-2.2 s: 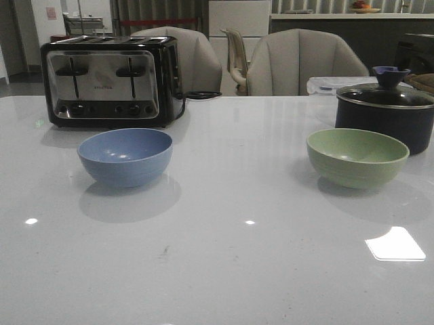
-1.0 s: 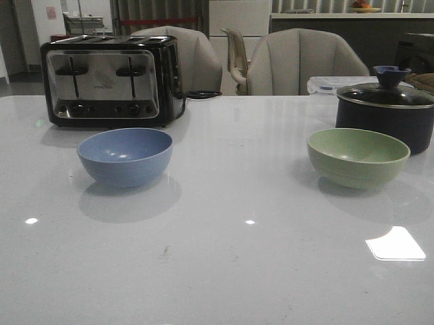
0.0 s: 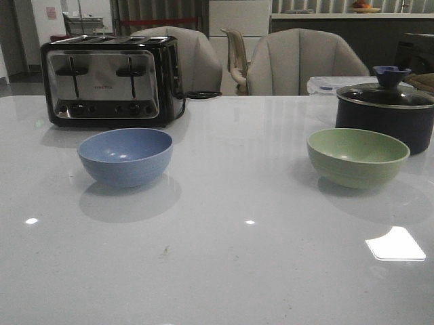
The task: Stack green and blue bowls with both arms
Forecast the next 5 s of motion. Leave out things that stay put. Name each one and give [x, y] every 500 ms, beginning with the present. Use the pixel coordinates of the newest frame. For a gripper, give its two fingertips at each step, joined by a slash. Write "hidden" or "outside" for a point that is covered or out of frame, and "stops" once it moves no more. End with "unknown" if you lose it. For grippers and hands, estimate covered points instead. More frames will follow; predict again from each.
green bowl: [357, 158] [357, 158] [357, 158] [358, 157] [359, 156] [334, 123] [282, 165] [260, 215] [258, 224] stops
robot's right gripper: outside outside [424, 126]/outside [377, 161]/[423, 166] [388, 168]/[403, 170] [375, 125]/[390, 126] [298, 173]/[313, 176] [289, 220]/[303, 222] [285, 168]/[314, 169] [390, 37]/[424, 40] outside

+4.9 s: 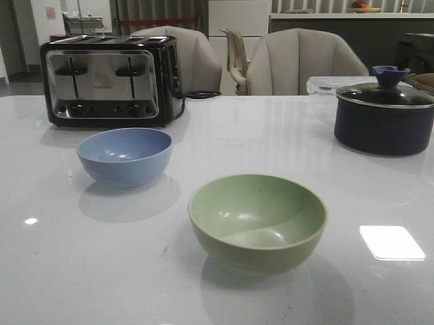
blue bowl: [125, 157] [125, 157] [125, 157] [126, 156] [128, 89] [227, 114] [252, 168] [254, 197] stops
robot's left gripper: outside [28, 100]/[71, 104] [78, 159]/[111, 164] [95, 157]/[104, 158] [95, 98]/[104, 98] [192, 115]/[200, 115] [225, 173]/[233, 175] [217, 170]/[245, 178] [152, 59]/[185, 59] outside outside

